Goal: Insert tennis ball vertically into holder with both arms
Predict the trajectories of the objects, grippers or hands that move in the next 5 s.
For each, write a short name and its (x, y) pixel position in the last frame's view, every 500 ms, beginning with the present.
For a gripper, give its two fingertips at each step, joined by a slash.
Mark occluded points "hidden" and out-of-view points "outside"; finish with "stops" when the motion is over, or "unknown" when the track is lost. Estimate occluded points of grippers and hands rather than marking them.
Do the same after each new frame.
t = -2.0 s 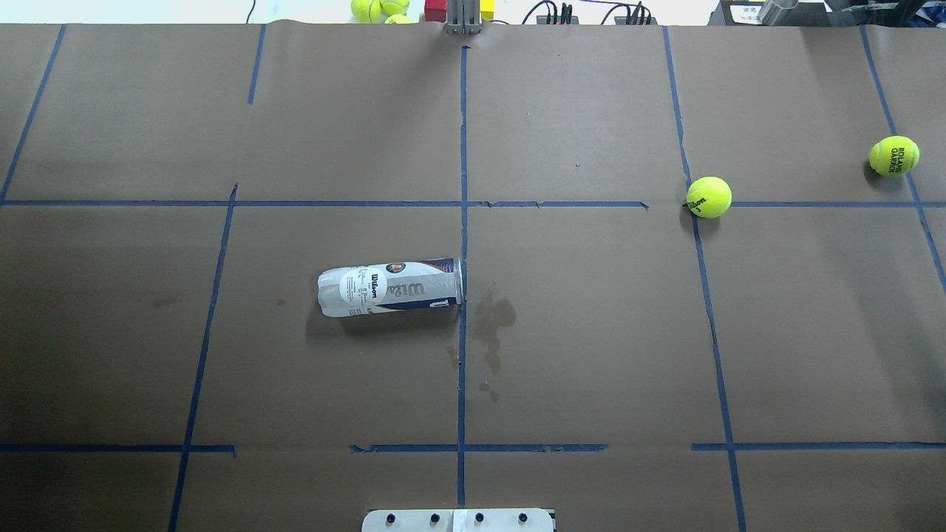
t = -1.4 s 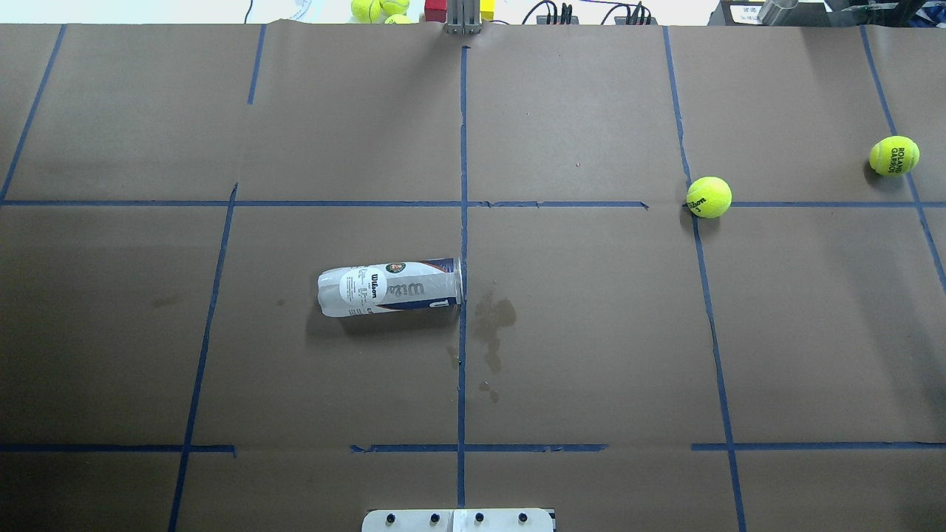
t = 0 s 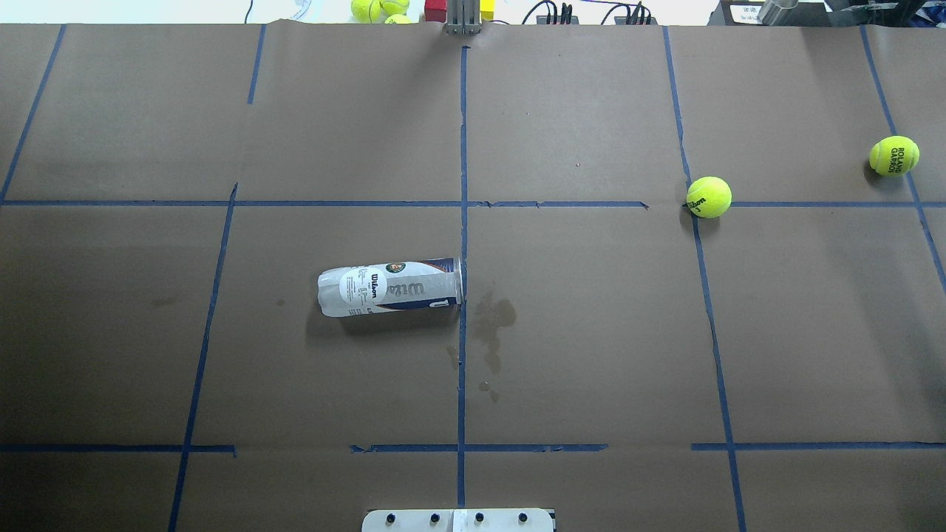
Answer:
robot's left gripper: outside outside (87, 175)/(114, 207) (278, 193)/(301, 238) (359, 234)/(379, 285) (394, 229)/(408, 288) (427, 243)/(432, 304) (428, 242)/(430, 300) (434, 244)/(439, 300) (442, 257)/(449, 312) (445, 261)/(452, 316)

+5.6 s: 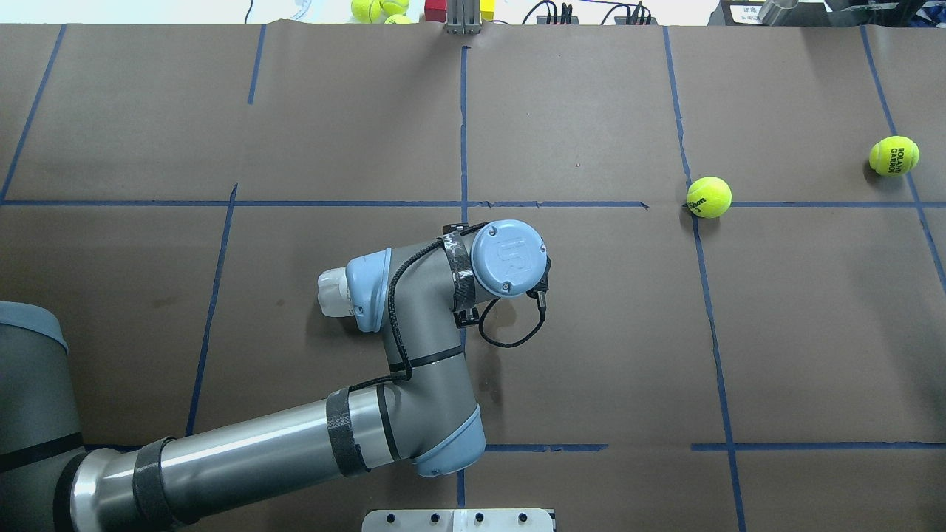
clear tennis ball can: (390, 288) (390, 288) (390, 288) (390, 288) hidden hidden hidden (463, 250) (464, 255) (466, 258) (469, 265)
robot's left gripper: (445, 255)/(451, 308) (444, 253)/(449, 306) (444, 252)/(448, 305) (446, 257)/(449, 309) (449, 265)/(452, 303) (475, 244)/(479, 283) (503, 215)/(516, 256) (491, 199)/(510, 238) (479, 209)/(497, 247) (479, 212)/(497, 250) (479, 221)/(495, 261)
robot's right gripper: outside outside outside outside outside outside (942, 216)/outside (860, 165)/(912, 169) (785, 155)/(841, 161) (742, 164)/(797, 170) (724, 169)/(779, 173)

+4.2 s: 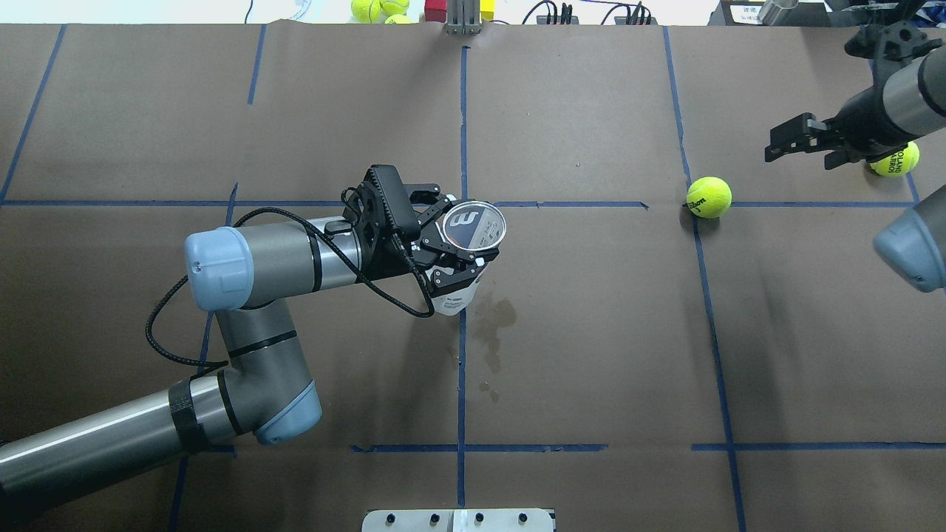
clear tennis ball can: (464, 257) (468, 259) (469, 270) (470, 275) (472, 279) stops
yellow Wilson tennis ball: (708, 197) (708, 197) (708, 197) (708, 197) (708, 197) (708, 197) (708, 197) (704, 193) (687, 179) (669, 165) (599, 189)
robot's left gripper: (477, 212)/(495, 249) (480, 213)/(497, 253) (479, 226)/(495, 267) (481, 229)/(497, 273) (483, 238)/(499, 281) stops
robot's right gripper: (766, 158)/(821, 164) (731, 167)/(786, 173) (721, 168)/(776, 173) (720, 167)/(774, 172) (715, 171)/(770, 175) (693, 179)/(746, 180) (687, 196)/(739, 195) (682, 200)/(731, 198) (684, 191)/(720, 189) (647, 162)/(685, 168) (575, 178)/(619, 193)

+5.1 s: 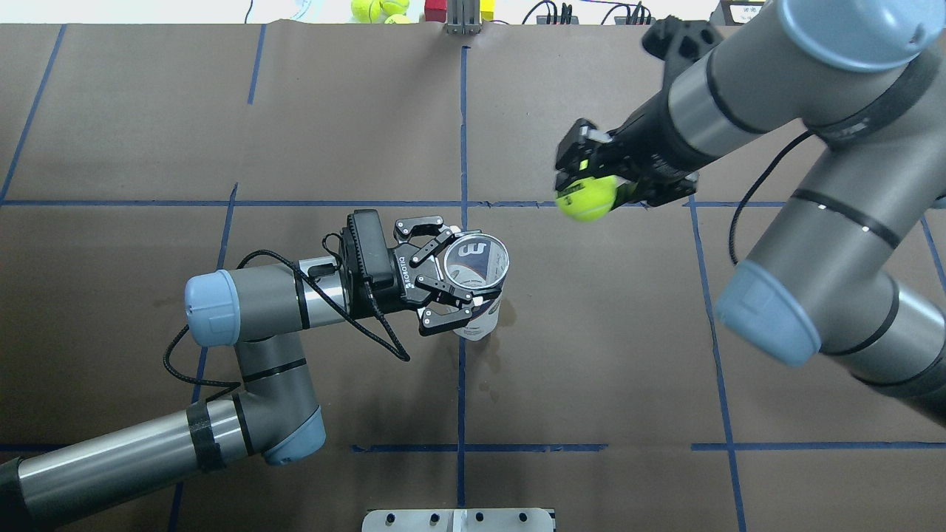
yellow Wilson tennis ball: (587, 194) (504, 255) (495, 252) (487, 248) (480, 249) (475, 261) (471, 270) stops
robot's right gripper: (561, 185)/(606, 202) (477, 245)/(525, 263) (459, 266)/(506, 283) (460, 242)/(507, 258) (454, 239)/(501, 256) (445, 241)/(512, 264) (465, 220)/(530, 245) (579, 165)/(641, 189) (721, 146)/(780, 152) (836, 128)/(892, 122) (875, 138)/(930, 130)

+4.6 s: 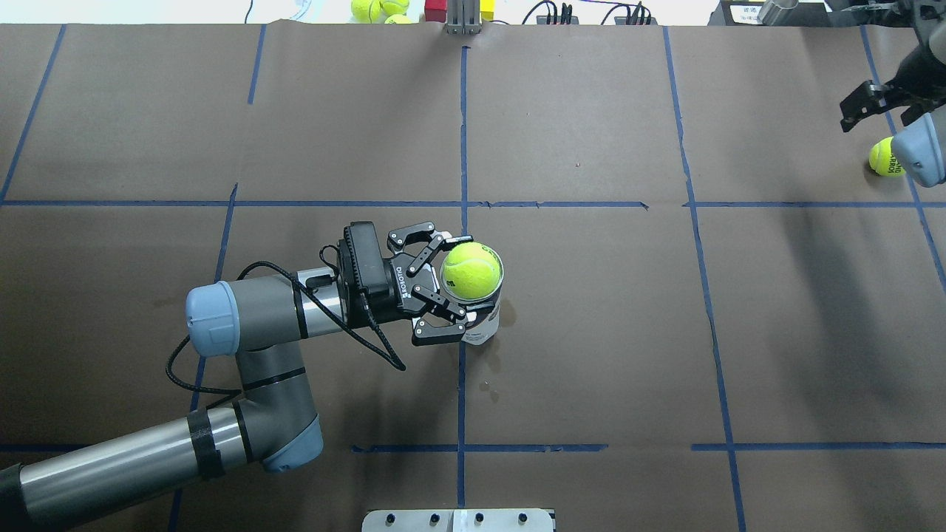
yellow Roland Garros tennis ball: (893, 155) (893, 155) (893, 155) (892, 155) (875, 142) (807, 120) (703, 157) (600, 200) (516, 235) (502, 242) (489, 249)
robot's right gripper: (844, 129)/(900, 123) (876, 139)/(931, 131) (867, 153)/(921, 142) (865, 163)/(917, 151) (858, 151)/(896, 143) (787, 111)/(828, 112) (662, 155)/(708, 172) (533, 203)/(582, 225) (484, 226)/(534, 247) (459, 222)/(509, 243) (450, 240)/(499, 259)

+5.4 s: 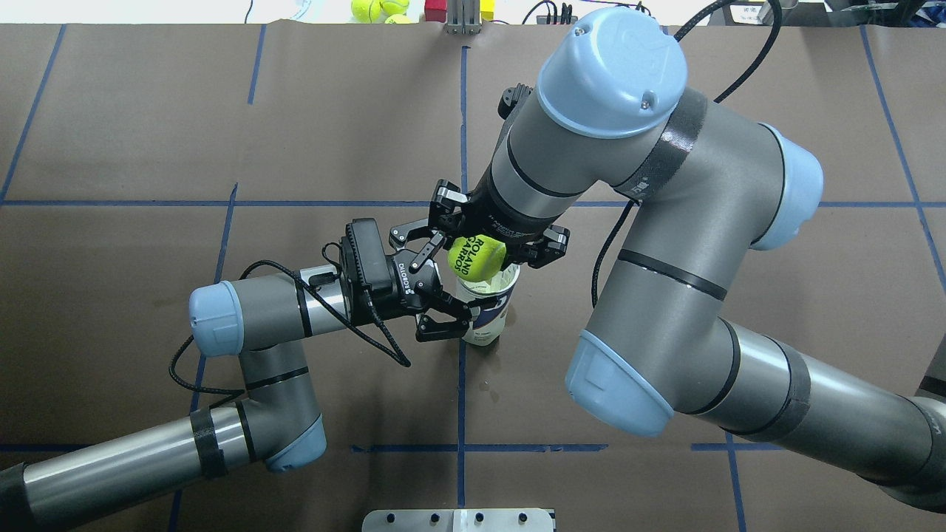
yellow Roland Garros tennis ball: (477, 254) (478, 273) (479, 292) stops
robot's left gripper: (475, 240)/(496, 299) (474, 241)/(495, 300) (472, 241)/(493, 300) (457, 246)/(477, 304) (406, 251)/(425, 312) (335, 208)/(358, 261) (214, 122)/(250, 162) (49, 92)/(98, 118) outside outside outside
robot's right gripper: (450, 244)/(499, 263) (445, 239)/(509, 263) (445, 234)/(513, 259) (501, 185)/(568, 214) (600, 124)/(666, 150) (718, 104)/(785, 113) (826, 88)/(893, 82) (910, 85)/outside outside outside outside

